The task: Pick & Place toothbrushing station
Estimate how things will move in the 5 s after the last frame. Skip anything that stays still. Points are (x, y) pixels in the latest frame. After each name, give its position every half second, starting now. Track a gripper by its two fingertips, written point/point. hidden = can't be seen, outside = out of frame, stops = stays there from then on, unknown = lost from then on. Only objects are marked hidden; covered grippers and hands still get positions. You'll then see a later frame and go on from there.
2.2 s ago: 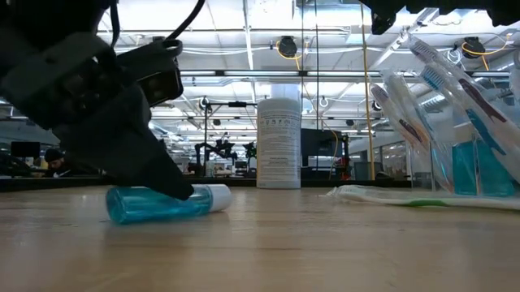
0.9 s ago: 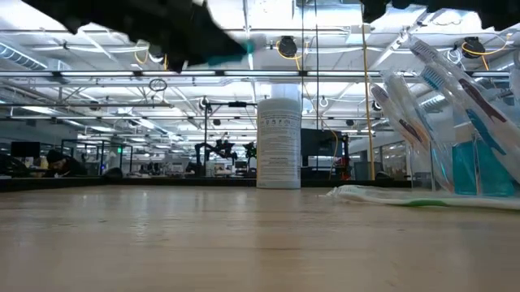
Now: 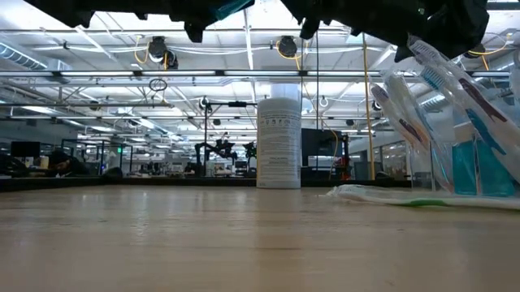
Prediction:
small blue mouthwash bottle: (239, 3) (236, 2) (231, 1) (232, 1) (235, 2) (262, 4) (327, 8) (392, 13) (450, 53) (468, 126) (468, 155)
robot's left gripper: outside outside outside outside outside outside (259, 6)/outside (260, 14)/outside (260, 22)/(262, 2) stops
robot's right gripper: outside outside outside outside outside outside outside outside (432, 27)/(428, 34) (450, 92)/(449, 96) (455, 118)/(452, 121)

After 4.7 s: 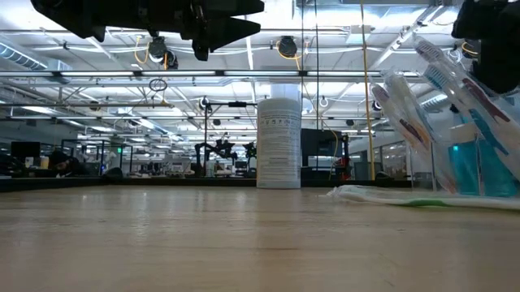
wrapped green and white toothbrush: (427, 198) (427, 198) (427, 198) (427, 198) (427, 198) (427, 198) (422, 197) (363, 156) (313, 116) (291, 92) (287, 84)
robot's left gripper: (260, 26)/(262, 5) (260, 26)/(262, 5) (260, 29)/(262, 9) (265, 77)/(267, 62) (330, 148)/(339, 143) (359, 188)/(367, 188) (351, 207)/(353, 208) (303, 151)/(302, 150) (246, 93)/(241, 94) (240, 64)/(235, 71) (249, 50)/(244, 58)
robot's right gripper: (451, 105)/(450, 108) (455, 114)/(452, 118) (434, 14)/(424, 31) outside outside outside outside outside (292, 4)/(289, 21) (246, 53)/(249, 72) (249, 60)/(247, 77)

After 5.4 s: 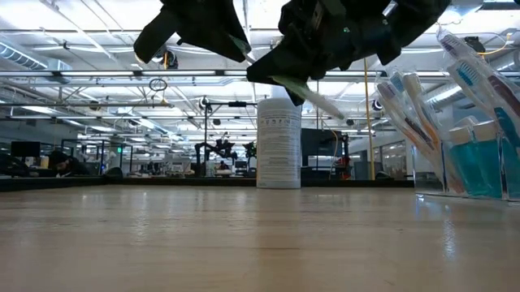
wrapped green and white toothbrush: (288, 81) (291, 67) (294, 43) (297, 19) (299, 6) (301, 6) (305, 6) (305, 6) (304, 5) (302, 17) (285, 30)
robot's left gripper: (249, 50)/(244, 58) (251, 57)/(247, 65) (235, 32)/(228, 52) (198, 4)/(200, 2) (239, 13)/outside (298, 25)/(306, 10) (308, 51)/(316, 39) (310, 17)/outside (309, 14)/(315, 3) (312, 30)/(313, 29) (290, 44)/(291, 42)
robot's right gripper: (248, 73)/(248, 77) (249, 72)/(249, 73) (257, 69)/(257, 70) (260, 6)/(260, 7) outside outside outside outside outside outside outside

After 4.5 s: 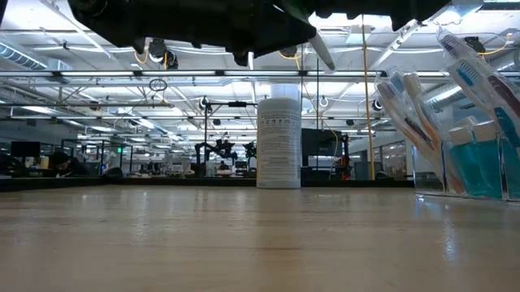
wrapped green and white toothbrush: (302, 18) (284, 31) (275, 40) (279, 36) (280, 34) (281, 37) (293, 42) (361, 37) (428, 32) (484, 35) (492, 64)
robot's left gripper: (312, 31)/(313, 30) (290, 44)/(291, 41) (286, 60)/(287, 58) (289, 51)/(289, 49) (289, 51)/(290, 48) (289, 52)/(290, 49) (286, 59)/(287, 57) (289, 51)/(290, 49) (290, 50)/(291, 44) (286, 65)/(289, 59) (286, 66)/(289, 59)
robot's right gripper: outside outside outside outside/(270, 6) outside outside (265, 1)/(265, 2) outside (321, 23)/(320, 24) outside (455, 47)/(455, 48)

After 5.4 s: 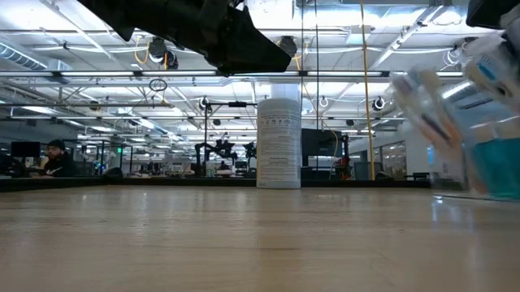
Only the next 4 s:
small blue mouthwash bottle: (492, 160) (498, 160) (503, 160) stops
robot's left gripper: (286, 66)/(289, 59) (287, 61)/(290, 55) (287, 61)/(291, 54) (249, 19)/(250, 16) outside (131, 7)/(130, 7) (125, 25)/(124, 25) (126, 34)/(126, 33) (127, 51)/(126, 51)
robot's right gripper: (509, 92)/(506, 94) outside/(513, 70) (508, 4)/(489, 19) outside outside outside (469, 3)/(469, 3) (426, 56)/(426, 56) (425, 57)/(425, 57)

